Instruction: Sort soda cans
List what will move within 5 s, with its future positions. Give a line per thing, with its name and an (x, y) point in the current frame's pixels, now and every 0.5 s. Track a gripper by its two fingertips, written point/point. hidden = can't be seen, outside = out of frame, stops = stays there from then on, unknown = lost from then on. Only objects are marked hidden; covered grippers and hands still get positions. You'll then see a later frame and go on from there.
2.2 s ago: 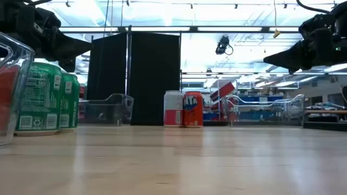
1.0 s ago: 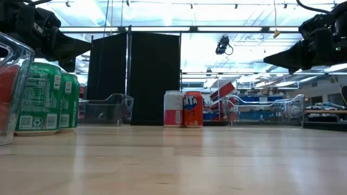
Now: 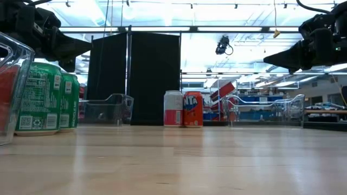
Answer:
robot's left gripper: (92, 47)/(92, 47) (92, 40)/(92, 40) (97, 48)/(97, 48) (107, 66)/(107, 66) (132, 57)/(132, 57) (158, 69)/(158, 68) (174, 75)/(176, 72) (166, 82)/(174, 79) (168, 95)/(177, 92) (169, 96)/(176, 94) (172, 86)/(173, 86)

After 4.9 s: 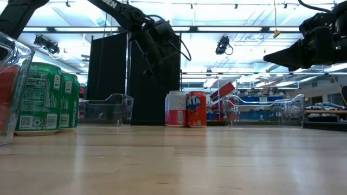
pink and white Spindrift can: (177, 109) (177, 109) (177, 109) (177, 109) (177, 109) (177, 109) (177, 109) (178, 109) (182, 109) (186, 109) (177, 107)
orange Fanta can: (196, 109) (196, 109) (196, 109) (196, 109) (196, 109) (196, 109) (196, 109) (197, 109) (201, 109) (206, 109) (207, 109)
robot's left gripper: (172, 87)/(173, 87) (173, 87)/(173, 87) (181, 69)/(181, 69) (181, 68)/(181, 68) (178, 73)/(182, 69) (172, 86)/(180, 84) (171, 94)/(179, 91) (172, 95)/(180, 92) (180, 97)/(189, 94) (182, 100)/(190, 96) (172, 95)/(177, 90)
robot's right gripper: (264, 59)/(264, 59) (264, 59)/(264, 59) (265, 40)/(265, 40) (260, 49)/(260, 50) (256, 55)/(256, 56) (255, 56)/(255, 58) (255, 56)/(254, 59) stops

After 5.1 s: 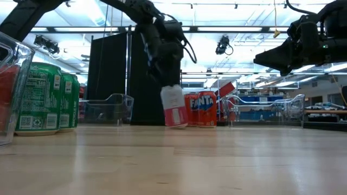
pink and white Spindrift can: (174, 107) (184, 111) (199, 117) (212, 118) (228, 118) (241, 118) (215, 108) (180, 96) (157, 91) (152, 98) (150, 102)
robot's left gripper: (165, 93)/(170, 88) (170, 90)/(173, 87) (167, 98)/(167, 98) (181, 109)/(181, 109) (164, 67)/(164, 67) (140, 75)/(140, 75) (143, 71)/(143, 71) (139, 57)/(139, 57) (132, 47)/(132, 47) (129, 48)/(129, 48) (127, 47)/(126, 47)
robot's right gripper: (255, 58)/(254, 61) (255, 58)/(254, 61) (256, 57)/(254, 60) (241, 60)/(240, 61) (234, 76)/(222, 73) (259, 123)/(236, 116) (229, 122)/(216, 117) (180, 98)/(177, 101) (150, 67)/(154, 74) (145, 89)/(152, 92) (147, 96)/(154, 97)

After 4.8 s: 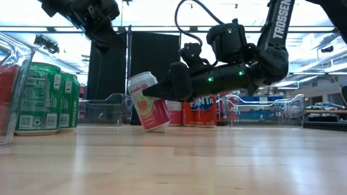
pink and white Spindrift can: (149, 102) (151, 102) (153, 103) (154, 103) (154, 103) (154, 103) (153, 103) (153, 103) (154, 103) (156, 103) (148, 86)
robot's left gripper: (126, 47)/(126, 47) (128, 50)/(128, 50) (143, 71)/(143, 71) (155, 79)/(155, 79) (154, 76)/(154, 75) (154, 67)/(152, 61) (155, 70)/(155, 58) (154, 72)/(156, 61) (154, 84)/(156, 74) (160, 89)/(163, 81) (147, 78)/(152, 73)
robot's right gripper: (146, 96)/(153, 98) (148, 100)/(156, 100) (152, 100)/(160, 102) (153, 103)/(162, 107) (156, 80)/(165, 89) (152, 76)/(161, 84) (156, 73)/(164, 80) (163, 67)/(170, 74) (163, 67)/(170, 75) (164, 69)/(171, 76) (164, 70)/(171, 76)

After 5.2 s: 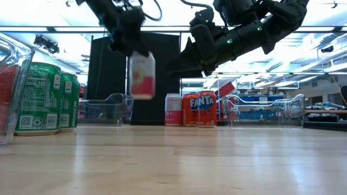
pink and white Spindrift can: (142, 75) (105, 78) (92, 85) (94, 96) (91, 107) (89, 107) (89, 107) (91, 104) (99, 105) (106, 107) (109, 108)
clear plastic bin: (101, 111) (101, 111) (101, 111) (101, 111) (101, 111) (101, 111) (101, 111) (101, 111) (105, 111) (109, 111) (111, 111)
robot's left gripper: (140, 60)/(146, 55) (99, 58)/(109, 58) (88, 75)/(98, 76) (93, 85)/(104, 85) (91, 96)/(101, 97) (88, 95)/(101, 98) (89, 95)/(101, 98) (91, 89)/(103, 92) (94, 93)/(104, 94) (109, 97)/(119, 94) (103, 96)/(114, 96)

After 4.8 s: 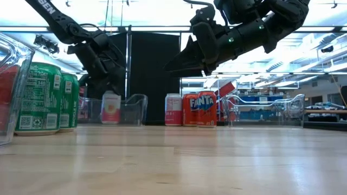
pink and white Spindrift can: (111, 108) (107, 108) (104, 108) (104, 108) (104, 108) (104, 108) (103, 108) (102, 108) stops
robot's left gripper: (108, 95)/(118, 94) (101, 96)/(116, 96) (104, 85)/(118, 86) (130, 84)/(135, 83) (125, 101)/(125, 101) (116, 111)/(116, 111) (108, 110)/(108, 110) (114, 110)/(114, 110) (113, 108)/(113, 108) (106, 107)/(106, 107) (117, 85)/(118, 85)
robot's right gripper: (165, 70)/(170, 76) (165, 70)/(170, 76) (165, 70)/(171, 76) (165, 71)/(170, 76) (167, 73)/(170, 76) (167, 74)/(170, 76) (167, 74)/(170, 76) (167, 74)/(170, 76) (167, 73)/(169, 75) (167, 74)/(170, 76) (183, 60)/(187, 63)

